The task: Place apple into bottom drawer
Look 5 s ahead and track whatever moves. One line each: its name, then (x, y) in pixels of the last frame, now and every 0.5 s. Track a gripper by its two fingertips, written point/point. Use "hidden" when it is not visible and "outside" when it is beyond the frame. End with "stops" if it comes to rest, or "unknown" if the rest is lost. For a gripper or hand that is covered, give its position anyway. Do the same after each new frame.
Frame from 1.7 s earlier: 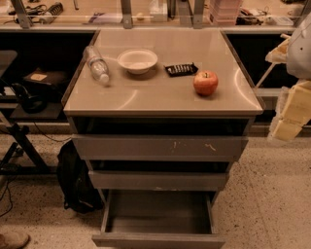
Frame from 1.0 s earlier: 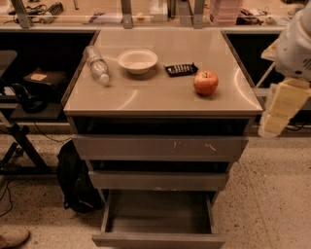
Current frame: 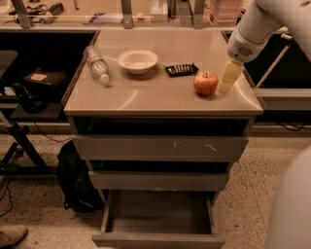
red apple: (206, 83) (206, 83) (206, 83) (206, 83) (206, 83) (206, 83) (206, 83) (207, 83) (213, 83) (208, 75) (202, 85)
robot gripper: (221, 95)/(225, 53) (215, 102)/(220, 61) (211, 104)/(216, 63) (207, 102)/(213, 63) (203, 101)/(209, 62) (202, 96)/(207, 71) (202, 94)/(206, 74) (204, 94)/(208, 73) (210, 95)/(215, 71) (202, 94)/(210, 60) (194, 105)/(206, 66)

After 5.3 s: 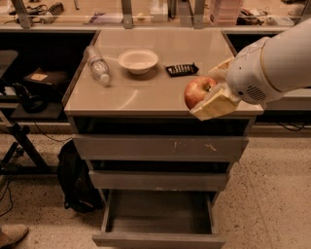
red apple: (202, 94) (196, 136) (191, 178) (187, 200) (185, 204) (179, 215) (166, 237) (167, 235) (177, 239) (186, 238) (190, 222)
robot gripper: (194, 115)/(207, 74) (188, 158)/(200, 115) (181, 202)/(193, 157) (176, 222)/(189, 178) (175, 225)/(187, 183) (172, 234)/(181, 196) (165, 247)/(167, 220) (167, 247)/(169, 218) (176, 247)/(179, 224) (184, 245)/(189, 226) (185, 234)/(194, 212)

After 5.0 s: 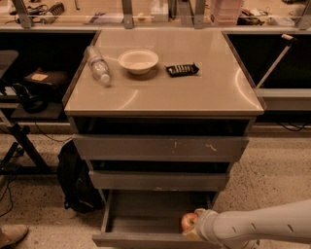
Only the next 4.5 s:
red apple: (190, 222) (193, 221) (194, 220) (195, 219) (195, 219) (191, 224) (191, 224) (186, 221) (180, 219) (177, 217)
robot gripper: (185, 234)/(194, 212) (186, 233)/(196, 210) (188, 231)/(198, 209) (188, 230)/(198, 209) (189, 229)/(198, 209) (186, 233)/(195, 214) (185, 233)/(195, 215) (180, 230)/(190, 213) (175, 228)/(184, 210) (172, 226)/(181, 209)

